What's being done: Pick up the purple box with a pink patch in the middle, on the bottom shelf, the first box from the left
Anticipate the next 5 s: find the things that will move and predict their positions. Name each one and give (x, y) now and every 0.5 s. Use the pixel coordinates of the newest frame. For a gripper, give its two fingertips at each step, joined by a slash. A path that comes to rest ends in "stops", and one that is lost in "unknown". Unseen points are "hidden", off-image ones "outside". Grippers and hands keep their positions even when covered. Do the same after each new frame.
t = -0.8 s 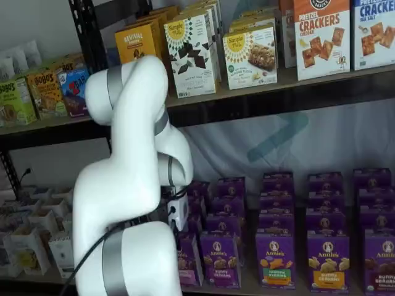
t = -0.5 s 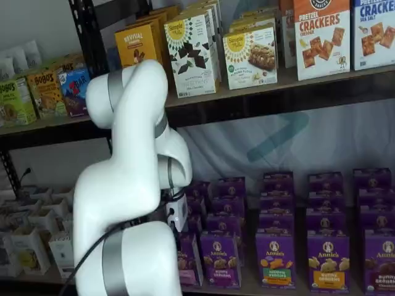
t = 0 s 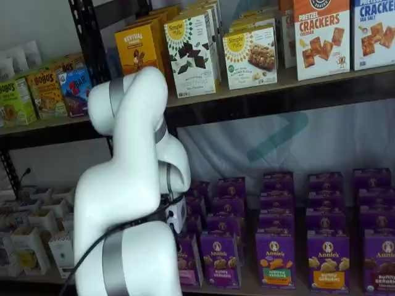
gripper: (177, 248)/(184, 230) (178, 249)/(185, 231) (180, 252)/(186, 234) (181, 256)/(187, 238) (181, 256)/(186, 243) (182, 257)/(186, 244) (182, 257)/(186, 245) (182, 255)/(185, 246) (182, 254)/(185, 248) stops

